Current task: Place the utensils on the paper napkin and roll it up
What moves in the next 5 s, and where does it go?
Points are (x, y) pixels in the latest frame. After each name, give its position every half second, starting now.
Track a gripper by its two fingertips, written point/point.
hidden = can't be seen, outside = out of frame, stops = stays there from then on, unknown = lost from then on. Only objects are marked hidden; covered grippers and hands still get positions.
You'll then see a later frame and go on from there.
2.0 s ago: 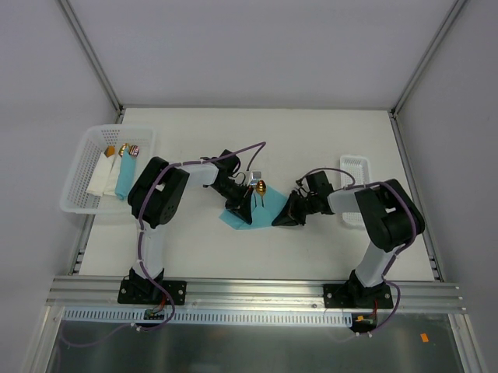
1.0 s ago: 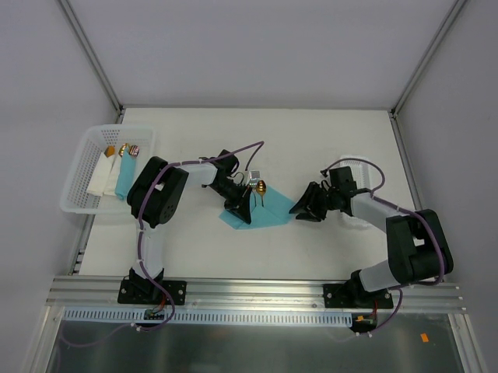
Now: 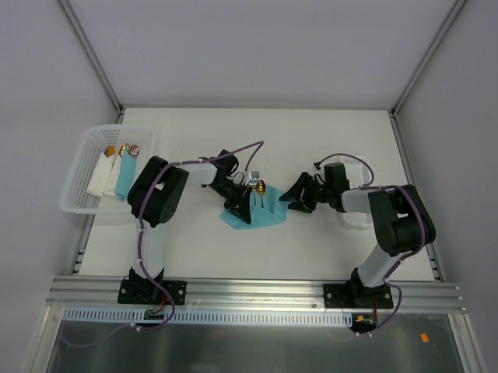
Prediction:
teal paper napkin: (256, 208) (255, 208) (255, 208) (260, 209) (262, 211) stops
robot's right gripper: (280, 199)/(287, 206) (273, 196)/(283, 206) (273, 188)/(281, 200) (275, 183)/(282, 195) (277, 193)/(286, 204) (283, 192)/(294, 203) (287, 202)/(298, 212) (305, 211)/(320, 223) (293, 220)/(304, 233) (281, 205)/(289, 217) (281, 212)/(287, 220)

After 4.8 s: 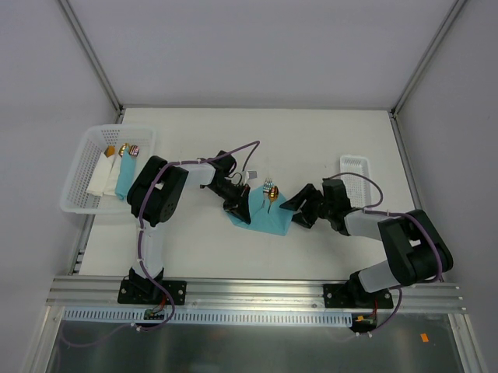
robot's left gripper: (250, 222)/(250, 222) (250, 222)/(250, 222) (249, 222)/(250, 222) (250, 222)/(250, 222) (248, 219)/(250, 219) (254, 213)/(256, 213) (241, 211)/(244, 217) (250, 250)/(248, 261) (260, 245)/(258, 254) (262, 219)/(263, 228) (265, 215)/(267, 223)
robot's right gripper: (281, 206)/(289, 217) (277, 217)/(285, 227) (283, 225)/(288, 234) (289, 225)/(290, 227) (289, 215)/(289, 215) stops

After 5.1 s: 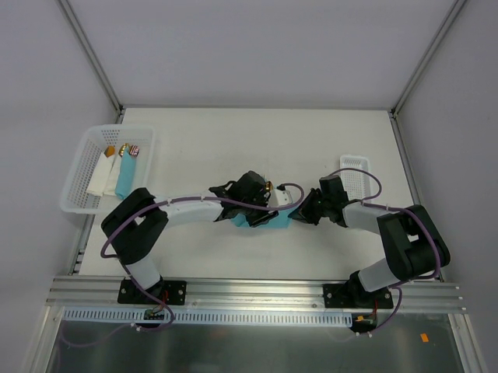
robot's right gripper: (290, 215)/(290, 215) (288, 214)/(288, 214) (281, 207)/(281, 207) (277, 209)/(280, 215) (277, 210)/(283, 220) (281, 212)/(289, 223) (277, 215)/(281, 220) (283, 214)/(287, 217) (280, 214)/(280, 214) (273, 212)/(273, 212) (278, 204)/(281, 207)

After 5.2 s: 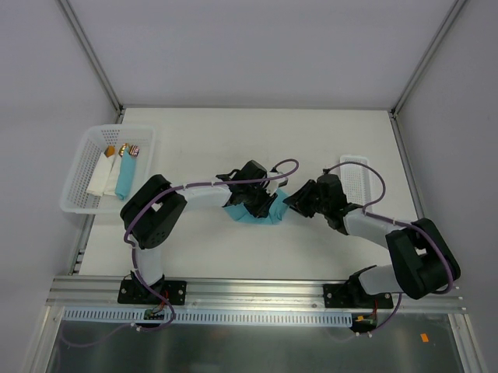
robot's left gripper: (264, 212)/(267, 216) (264, 213)/(267, 216) (265, 212)/(268, 215) (265, 212)/(268, 215) (263, 211)/(266, 214) (254, 214)/(257, 217) (249, 217)/(252, 218) (253, 216)/(255, 217) (254, 216)/(256, 217) (254, 216)/(256, 217) (251, 212)/(254, 213)
robot's right gripper: (285, 200)/(288, 204) (291, 206)/(293, 207) (287, 196)/(287, 196) (275, 202)/(275, 202) (272, 200)/(272, 200) (272, 200)/(272, 200) (272, 199)/(272, 199) (267, 195)/(267, 195) (259, 197)/(259, 197) (255, 196)/(256, 198) (254, 193)/(257, 201)

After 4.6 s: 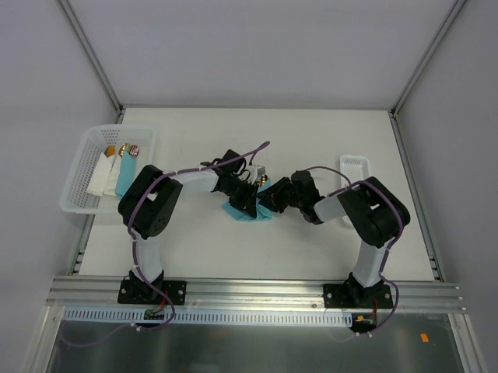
robot's left gripper: (254, 216)/(257, 217) (249, 205)/(253, 207) (255, 205)/(258, 208) (258, 201)/(261, 203) (250, 208)/(253, 209) (253, 207)/(255, 208) (254, 207)/(256, 208) (254, 207)/(256, 208) (254, 208)/(256, 208) (252, 208)/(256, 209) (225, 200)/(234, 202)
robot's right gripper: (255, 195)/(257, 200) (253, 192)/(257, 201) (252, 189)/(257, 201) (252, 189)/(257, 201) (252, 188)/(256, 201) (258, 187)/(259, 191) (261, 202)/(261, 202) (263, 212)/(263, 212) (263, 211)/(264, 213) (265, 215)/(266, 216) (266, 215)/(266, 216)

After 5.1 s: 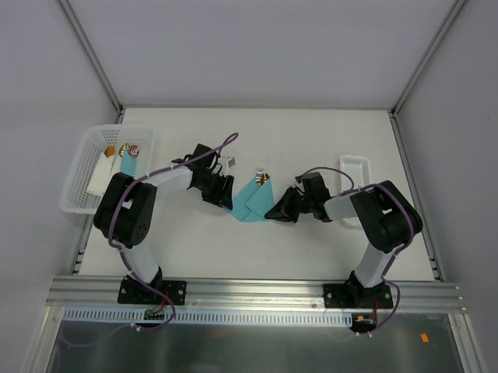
teal paper napkin: (253, 202) (253, 202) (255, 202) (260, 201) (264, 200) (265, 200) stops
robot's left gripper: (223, 205)/(232, 207) (231, 207)/(236, 208) (238, 211)/(240, 210) (253, 208)/(254, 208) (269, 202)/(270, 201) (276, 199)/(277, 198) (281, 197)/(281, 196) (282, 201)/(282, 201) stops
robot's right gripper: (266, 215)/(267, 216) (267, 216)/(267, 216) (267, 216)/(267, 216) (267, 216)/(267, 216) (267, 216)/(267, 216) (267, 216)/(267, 216) (267, 216)/(267, 216) (267, 216)/(267, 216) (275, 213)/(277, 215) (270, 203)/(270, 203) (274, 213)/(274, 213)

